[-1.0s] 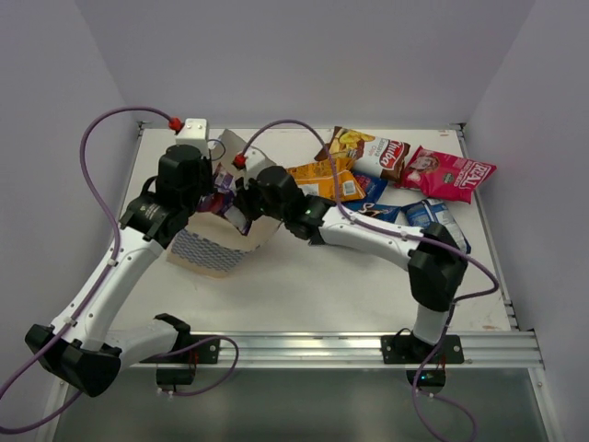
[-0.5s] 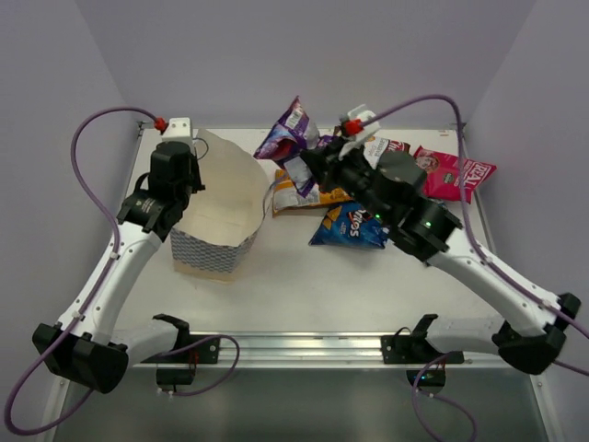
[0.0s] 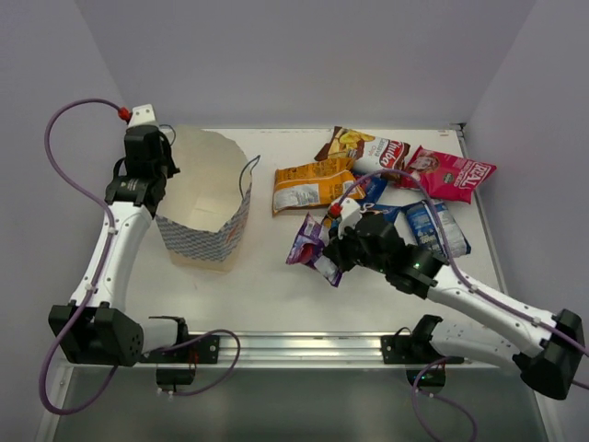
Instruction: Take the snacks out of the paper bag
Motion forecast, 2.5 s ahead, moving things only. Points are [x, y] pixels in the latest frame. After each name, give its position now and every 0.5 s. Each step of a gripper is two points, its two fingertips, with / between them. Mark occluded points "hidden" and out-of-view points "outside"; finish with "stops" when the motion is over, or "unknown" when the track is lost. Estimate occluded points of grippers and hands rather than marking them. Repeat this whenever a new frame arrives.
purple snack packet: [315, 250] [307, 263] [304, 268] stops
checkered paper bag: [204, 199] [194, 190] [190, 186] stops
robot's left gripper: [163, 161]/[163, 161] [142, 159]/[158, 154] [107, 131]/[147, 118] [99, 138]/[147, 133] [69, 177]/[123, 171] [90, 181]/[140, 176]
robot's right gripper: [323, 251]/[323, 251] [291, 263]/[309, 251] [333, 160]/[369, 153] [476, 145]/[526, 154] [507, 201]/[558, 208] [504, 215]/[554, 221]

